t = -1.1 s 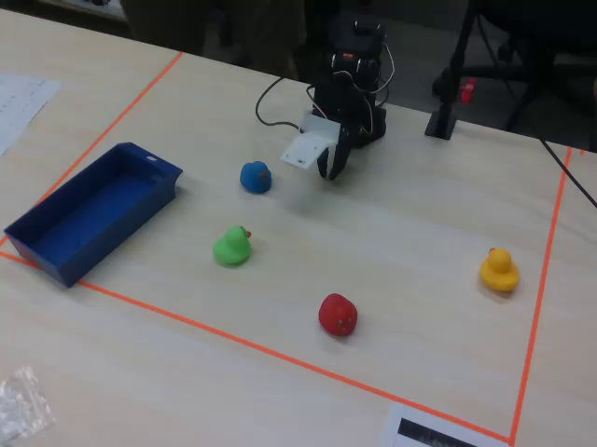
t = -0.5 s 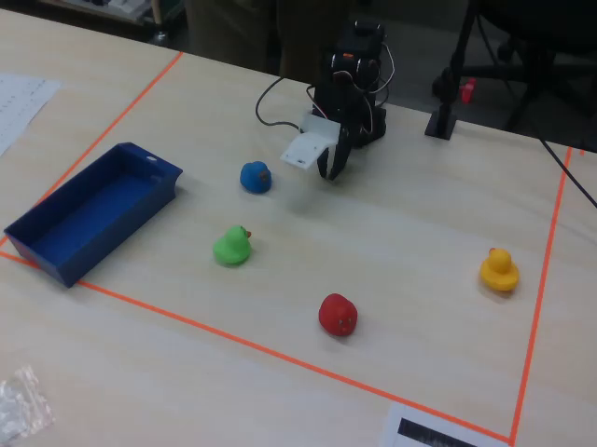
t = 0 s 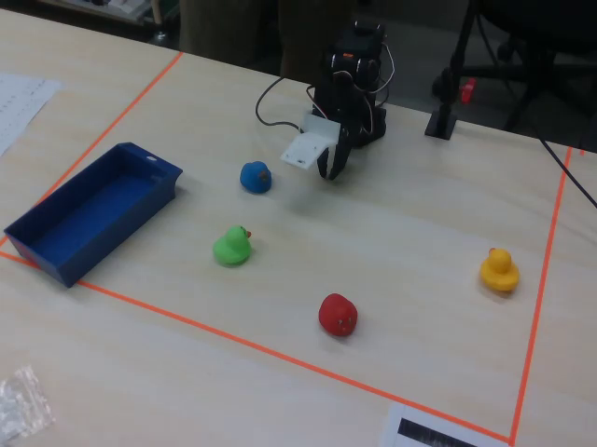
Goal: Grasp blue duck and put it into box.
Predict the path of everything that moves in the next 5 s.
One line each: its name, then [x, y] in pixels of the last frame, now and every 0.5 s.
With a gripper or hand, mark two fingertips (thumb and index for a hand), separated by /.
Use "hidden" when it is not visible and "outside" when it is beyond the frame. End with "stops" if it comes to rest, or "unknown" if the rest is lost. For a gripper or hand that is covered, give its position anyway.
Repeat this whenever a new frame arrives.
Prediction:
blue rubber duck: [256, 177] [256, 177] [256, 177] [256, 177] [256, 177] [256, 177] [256, 177] [256, 177] [256, 179] [250, 176] [206, 158]
gripper: [326, 179]/[327, 180] [326, 179]/[327, 180] [326, 179]/[327, 180] [326, 179]/[327, 180] [317, 177]/[319, 178] [226, 121]/[238, 140] [232, 152]/[246, 175] [242, 165]/[257, 189] [246, 172]/[261, 195] [246, 177]/[251, 184] [196, 143]/[198, 147]

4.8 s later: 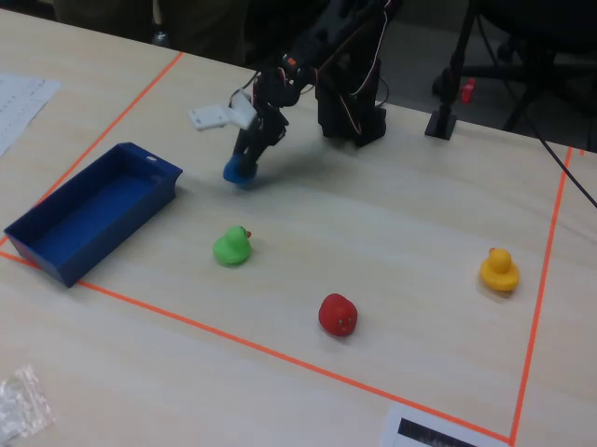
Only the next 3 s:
blue rubber duck: [240, 170] [155, 140] [107, 165] [96, 205] [79, 220] stops
human hand: outside outside outside [64, 7]/[71, 20] [73, 28]/[80, 41] [69, 43]/[76, 53] [60, 49]/[68, 64]
gripper: [234, 169]/[237, 174] [148, 139]/[149, 142] [101, 163]/[102, 167] [102, 163]/[102, 182] [187, 147]/[192, 153] [305, 177]/[305, 177] [325, 179]/[325, 179]

